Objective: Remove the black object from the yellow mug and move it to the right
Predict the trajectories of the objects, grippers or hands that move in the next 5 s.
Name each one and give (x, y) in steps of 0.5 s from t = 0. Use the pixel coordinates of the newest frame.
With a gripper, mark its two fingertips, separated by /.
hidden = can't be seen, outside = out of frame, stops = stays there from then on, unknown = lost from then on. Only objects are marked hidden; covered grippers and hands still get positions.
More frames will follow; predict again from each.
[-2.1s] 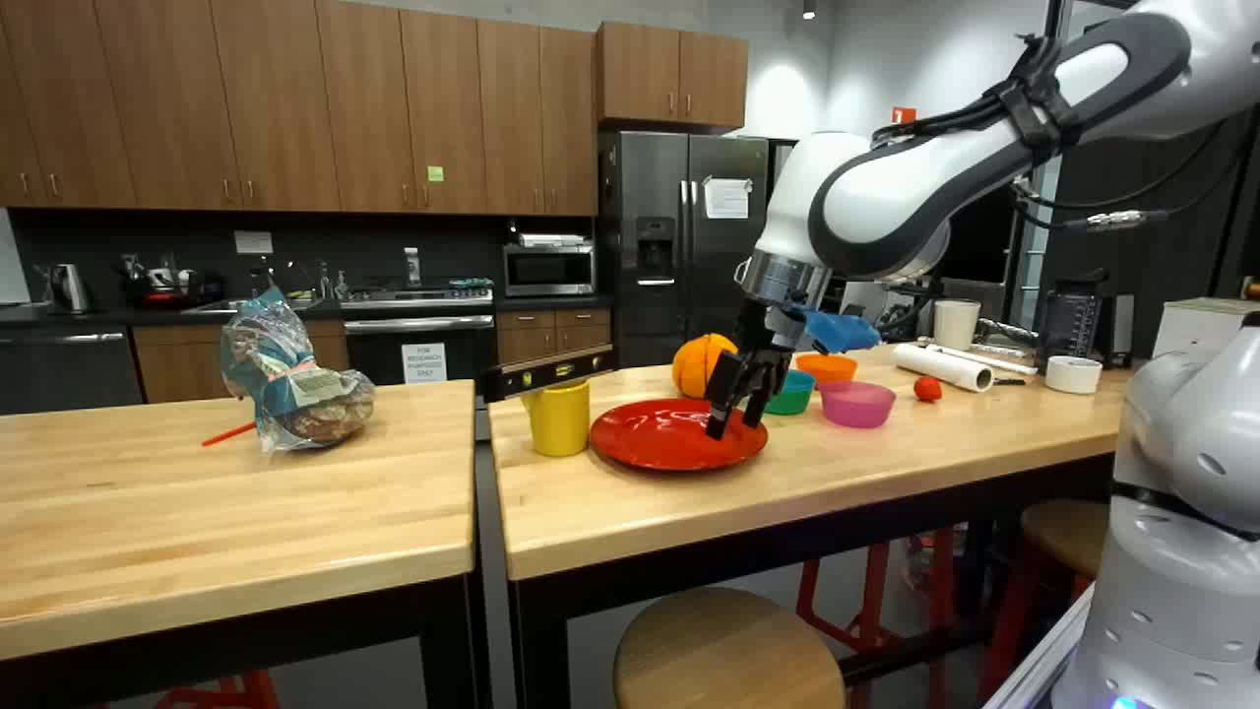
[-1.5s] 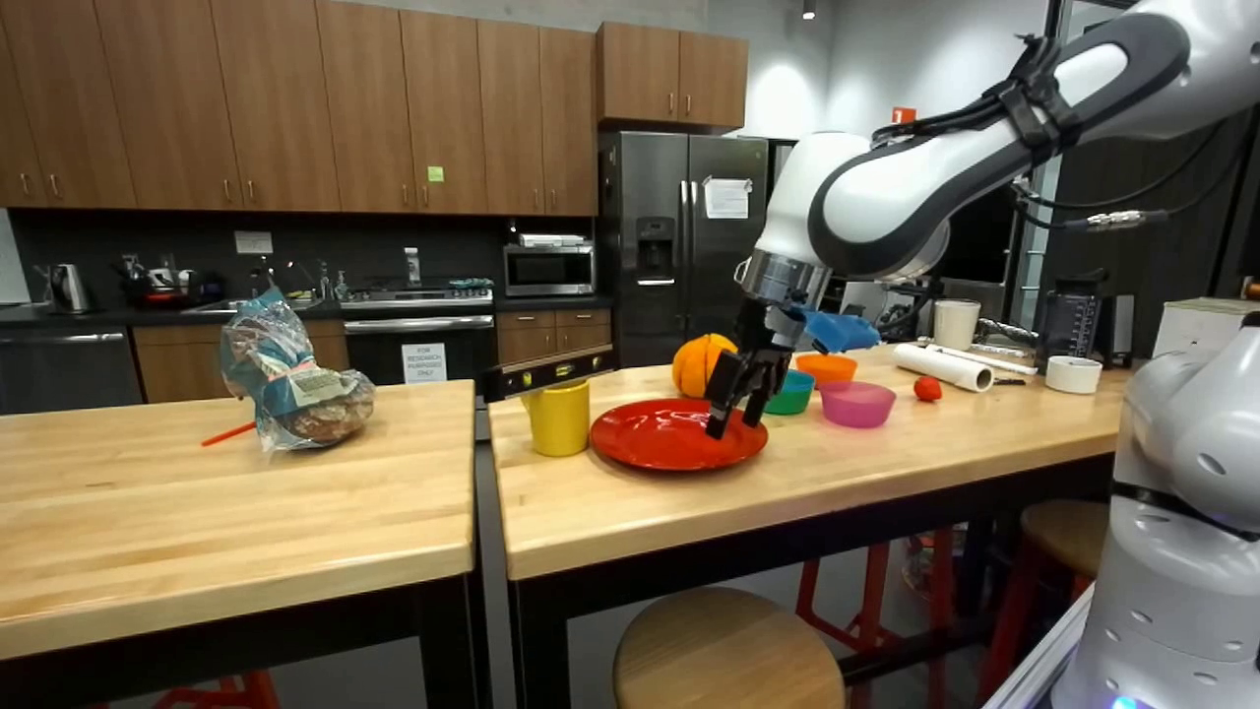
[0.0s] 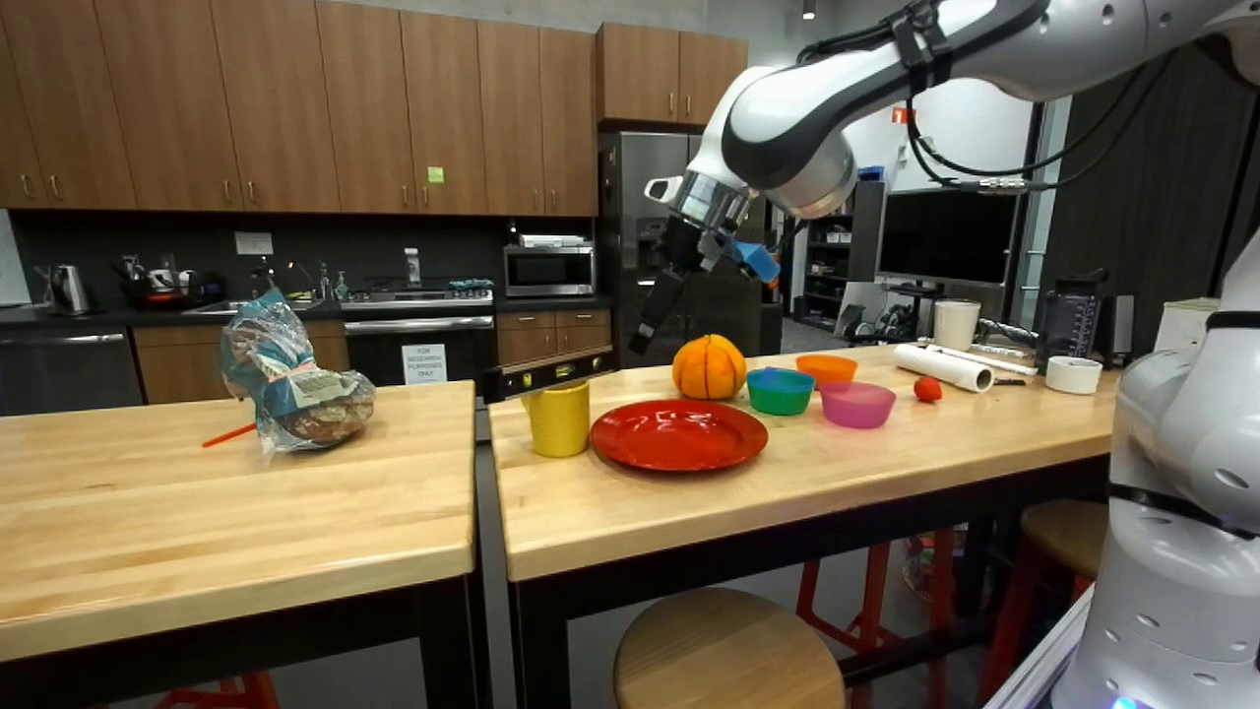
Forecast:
gripper: (639, 342)/(634, 355) (598, 330)/(610, 348) (583, 322)/(606, 341) (582, 323)/(605, 342) (582, 323)/(606, 342) (578, 325)/(602, 344) (560, 329)/(590, 349) (542, 341)/(579, 359) (527, 358)/(565, 372) (535, 365)/(549, 369) (541, 356)/(550, 359)

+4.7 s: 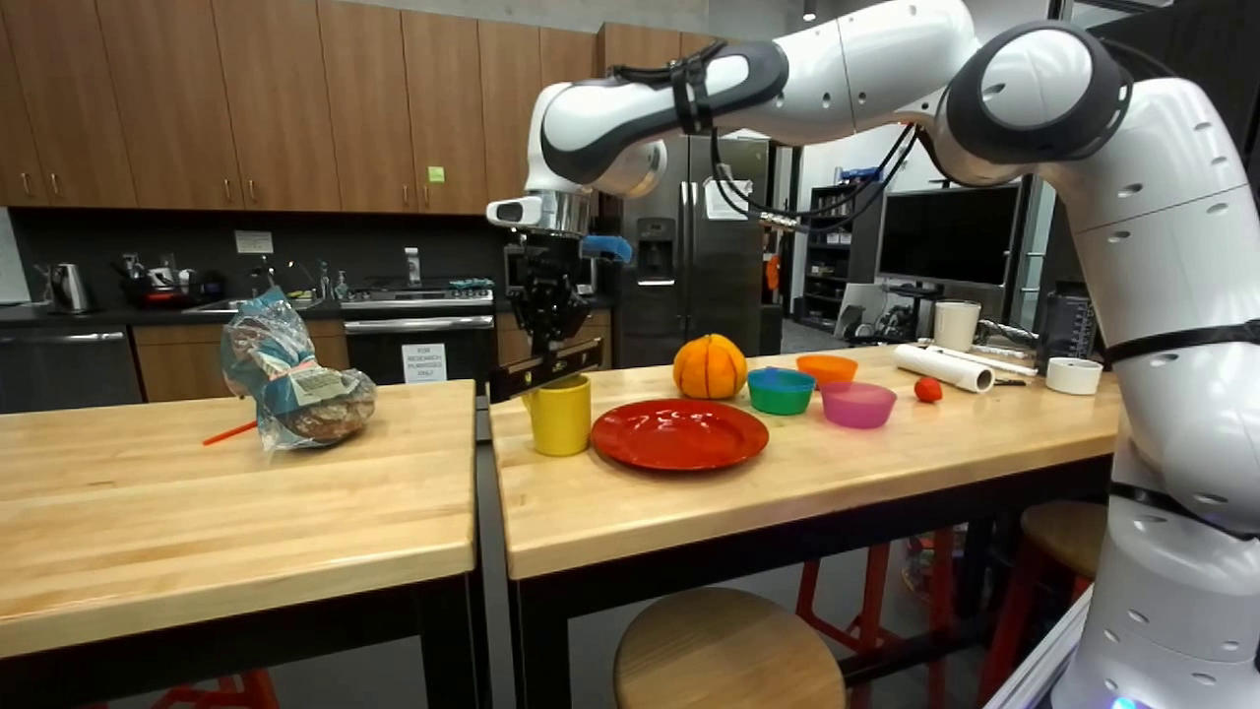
black spirit level: (545, 368) (550, 349) (584, 321) (630, 296) (695, 295) (747, 307) (791, 315) (824, 320) (863, 326) (891, 335) (919, 333)
gripper: (540, 365)/(549, 368) (542, 346)/(551, 348) (567, 312)/(574, 314) (624, 290)/(630, 292) (690, 292)/(694, 294) (742, 303)/(742, 305) (783, 310)/(781, 312) (819, 314)/(815, 315) (858, 318)/(852, 319) (885, 328)/(879, 330) (914, 326)/(908, 327)

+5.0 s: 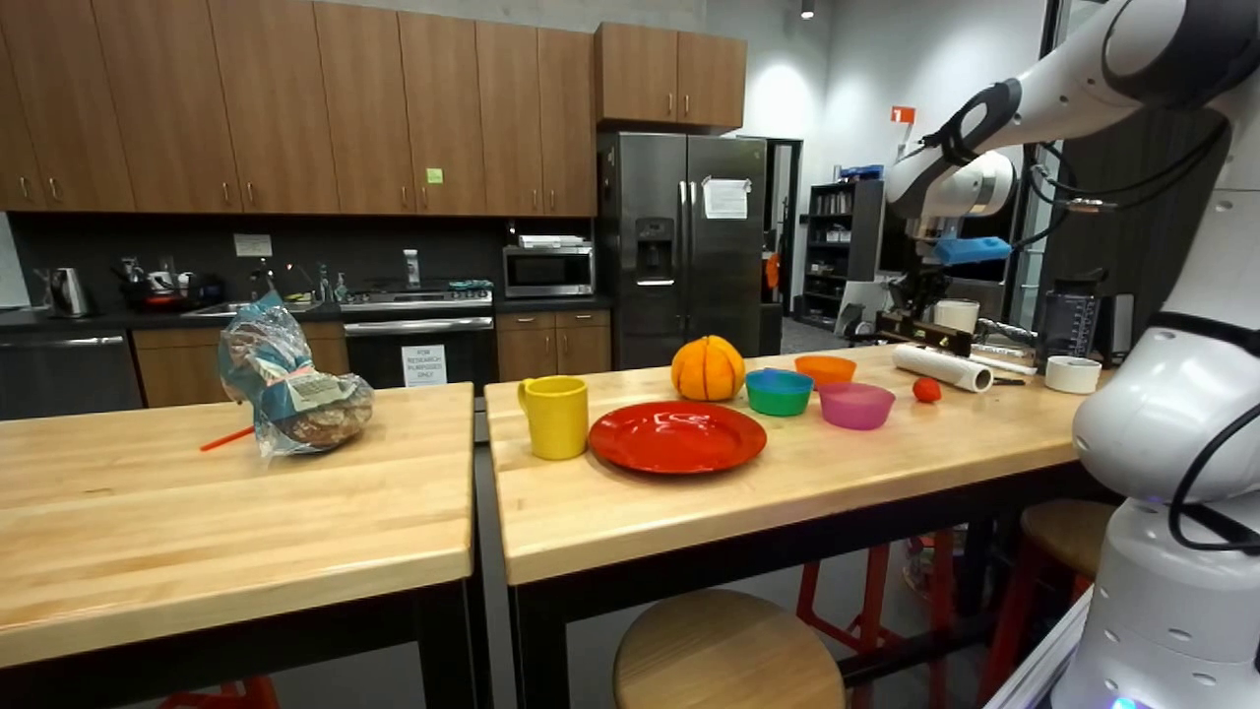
black spirit level: (919, 333) (936, 331) (937, 331) (937, 331) (954, 331) (955, 345) (948, 352) stops
gripper: (914, 326)/(908, 327) (933, 323)/(925, 324) (933, 322)/(926, 324) (933, 322)/(926, 324) (952, 324)/(945, 326) (952, 335)/(945, 338) (943, 349)/(937, 351) (935, 345)/(928, 347) (932, 349)/(926, 351) (935, 348)/(923, 351) (947, 338)/(918, 347)

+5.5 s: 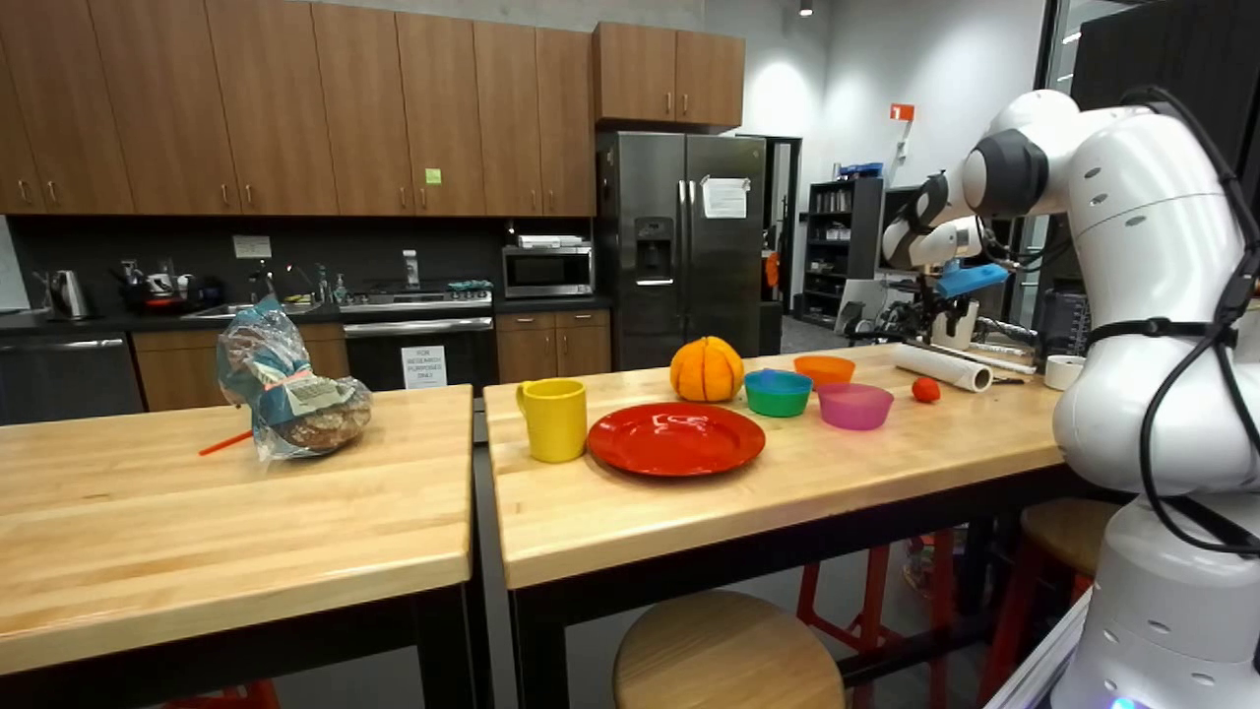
gripper: (952, 333)/(929, 341) (943, 339)/(940, 340) (931, 330)/(931, 330) (922, 346)/(922, 346) (930, 349)/(930, 349) (954, 348)/(954, 349) (942, 339)/(941, 340) (903, 304)/(895, 306) (863, 276)/(845, 278) (827, 242)/(809, 239) (804, 225)/(791, 218)

